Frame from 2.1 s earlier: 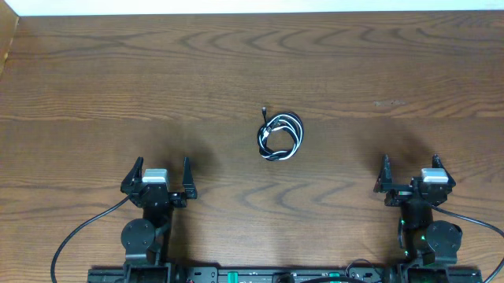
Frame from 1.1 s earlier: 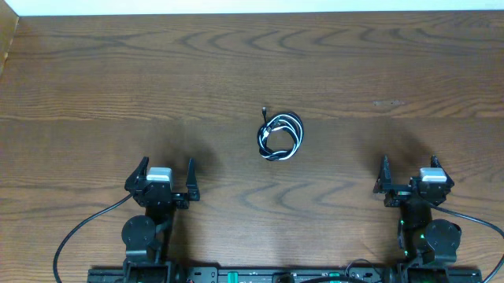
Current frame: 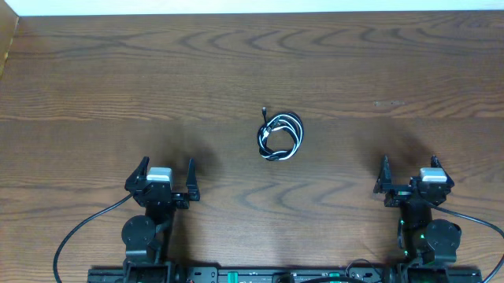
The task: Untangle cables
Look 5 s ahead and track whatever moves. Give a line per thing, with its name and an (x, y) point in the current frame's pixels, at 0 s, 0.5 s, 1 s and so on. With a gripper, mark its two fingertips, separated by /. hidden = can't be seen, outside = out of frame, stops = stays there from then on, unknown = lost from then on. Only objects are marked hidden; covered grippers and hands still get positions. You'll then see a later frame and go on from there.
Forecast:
robot's left gripper: (150, 158)/(192, 161) (150, 158)/(192, 161) (149, 158)/(191, 161) (146, 155)/(190, 158) (146, 137)/(189, 142) (153, 108)/(196, 120) (164, 100)/(205, 115) (184, 93)/(224, 102) (215, 108)/(241, 106) (245, 133)/(252, 132) (259, 137)/(265, 137)
robot's right gripper: (384, 157)/(430, 158) (386, 157)/(432, 158) (386, 157)/(433, 157) (384, 156)/(431, 153) (376, 158)/(423, 151) (379, 145)/(429, 133) (363, 103)/(403, 81) (361, 90)/(395, 65) (353, 85)/(379, 66) (366, 74)/(387, 72) (364, 75)/(388, 73)

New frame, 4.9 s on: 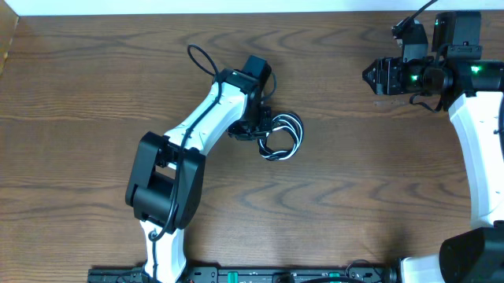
white cable: (282, 135) (282, 135) (281, 138) (292, 91) (278, 75) (258, 71) (253, 64) (250, 61) (258, 61) (265, 61) (264, 68)
black cable: (280, 136) (280, 136) (279, 138) (286, 87) (272, 72) (251, 75) (247, 70) (245, 68) (253, 70) (261, 71) (269, 71)
robot's left gripper: (257, 137)/(263, 137) (258, 141)/(265, 141) (259, 145)/(261, 145) (270, 95)/(271, 94) (255, 72)/(257, 72) (237, 75)/(237, 73) (234, 74)/(234, 73) (235, 73)/(235, 72) (245, 74)/(245, 72) (253, 80)/(253, 79) (243, 81)/(243, 80)
robot's right gripper: (364, 75)/(387, 73) (365, 74)/(389, 72) (365, 73)/(389, 72) (360, 70)/(384, 68) (316, 77)/(337, 74) (284, 72)/(303, 71) (264, 74)/(283, 72) (254, 82)/(264, 80) (251, 78)/(261, 76) (267, 79)/(267, 79) (304, 56)/(310, 56)

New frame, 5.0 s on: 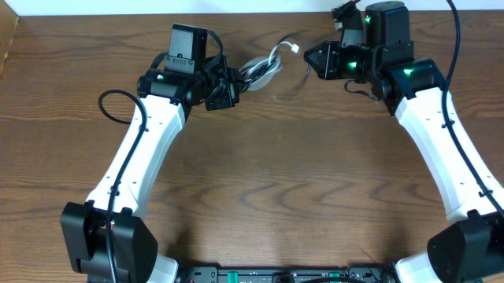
white cable: (264, 68) (256, 67) (252, 67) (250, 67) (246, 68) (246, 65) (260, 71) (268, 73) (281, 70) stops
black cable: (269, 71) (262, 72) (256, 72) (251, 74) (249, 76) (257, 72) (263, 74) (266, 72) (280, 68) (283, 69) (285, 75)
robot's left gripper: (243, 81)/(243, 80) (235, 80)/(234, 78) (234, 80)/(234, 78) (232, 80)/(232, 78) (227, 78)/(227, 77) (223, 69)/(224, 68) (237, 72)/(238, 72) (258, 61)/(259, 60) (267, 59)/(268, 59) stops
robot's right gripper: (304, 56)/(310, 56) (270, 62)/(286, 60) (240, 80)/(254, 79) (238, 85)/(244, 85) (258, 80)/(258, 80) (289, 59)/(289, 59) (285, 56)/(285, 56) (264, 68)/(265, 68) (289, 46)/(304, 44) (308, 54)/(323, 54) (303, 47)/(307, 46)

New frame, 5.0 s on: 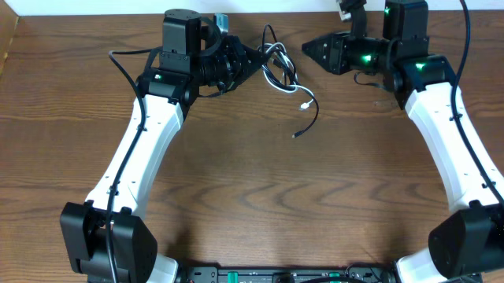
white cable: (283, 72) (283, 72) (280, 73) (270, 72) (270, 73) (270, 76) (270, 75) (272, 65) (275, 62) (279, 58) (277, 57)
black cable: (285, 75) (285, 75) (281, 75) (272, 74) (272, 74) (272, 78) (272, 76) (272, 67) (276, 64) (280, 61) (278, 59)
robot's left gripper: (265, 58)/(266, 57) (265, 58)/(266, 57) (261, 61)/(262, 60) (256, 61)/(257, 60) (255, 61)/(256, 61) (255, 64)/(256, 63) (256, 61)/(257, 60) (256, 53)/(257, 53) (260, 50)/(261, 49) (264, 45)/(265, 44) (263, 43)/(264, 42)
robot's right gripper: (303, 47)/(307, 46) (280, 61)/(280, 61) (278, 59)/(278, 59) (288, 57)/(288, 57) (291, 59)/(291, 59) (292, 60)/(292, 60) (293, 55)/(293, 55) (293, 48)/(293, 48) (265, 67)/(265, 67) (287, 35)/(287, 35) (297, 49)/(298, 49)

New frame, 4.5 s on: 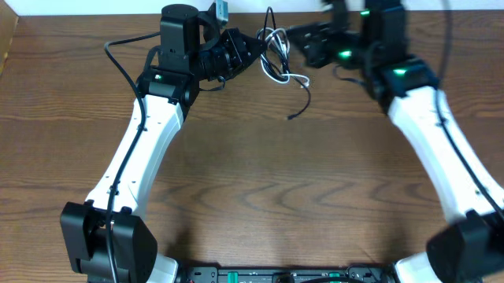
white cable: (279, 58) (277, 57) (275, 55) (272, 53) (275, 57) (276, 64) (276, 75) (273, 77) (269, 68) (265, 55) (262, 51)
black cable: (280, 61) (278, 59) (276, 58) (274, 57) (277, 61) (278, 66) (276, 73) (272, 73) (269, 64) (267, 54) (264, 53)
robot's left gripper: (264, 45)/(265, 44) (263, 43)/(264, 42) (255, 35)/(256, 34) (254, 38)/(255, 37) (254, 45)/(255, 44) (247, 62)/(248, 61) (260, 67)/(261, 66) (265, 48)/(265, 47) (277, 54)/(278, 52) (272, 40)/(273, 39) (258, 16)/(258, 15)
robot's right gripper: (287, 35)/(287, 35) (297, 49)/(298, 49) (294, 73)/(315, 70) (294, 84)/(314, 70) (306, 68)/(306, 68) (314, 40)/(314, 40) (289, 28)/(289, 28) (281, 34)/(281, 34) (285, 11)/(285, 11) (275, 30)/(275, 30) (263, 35)/(288, 37)

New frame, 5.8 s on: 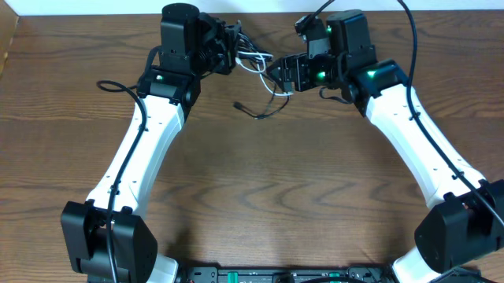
white cable: (259, 67) (273, 62) (287, 69) (287, 88) (289, 90) (288, 91) (297, 82) (302, 77) (285, 94) (271, 111) (267, 124)
black cable: (260, 79) (270, 65) (282, 67) (279, 94) (282, 97) (281, 98) (291, 87) (297, 80) (279, 95) (269, 111) (273, 123)
robot's left gripper: (239, 28)/(239, 26) (253, 14)/(252, 12) (285, 53)/(285, 53) (289, 65)/(289, 65) (288, 63)/(288, 63) (288, 63)/(288, 63) (287, 66)/(287, 66) (273, 69)/(274, 69) (231, 92)/(233, 91) (219, 102)/(220, 102) (252, 94)/(253, 94)
robot's right gripper: (270, 70)/(296, 63) (289, 68)/(315, 58) (318, 57)/(345, 48) (302, 82)/(326, 62) (313, 79)/(335, 57) (297, 87)/(314, 62) (302, 57)/(305, 53) (325, 48)/(325, 48) (341, 56)/(341, 56) (368, 65)/(371, 65) (338, 67)/(358, 65)

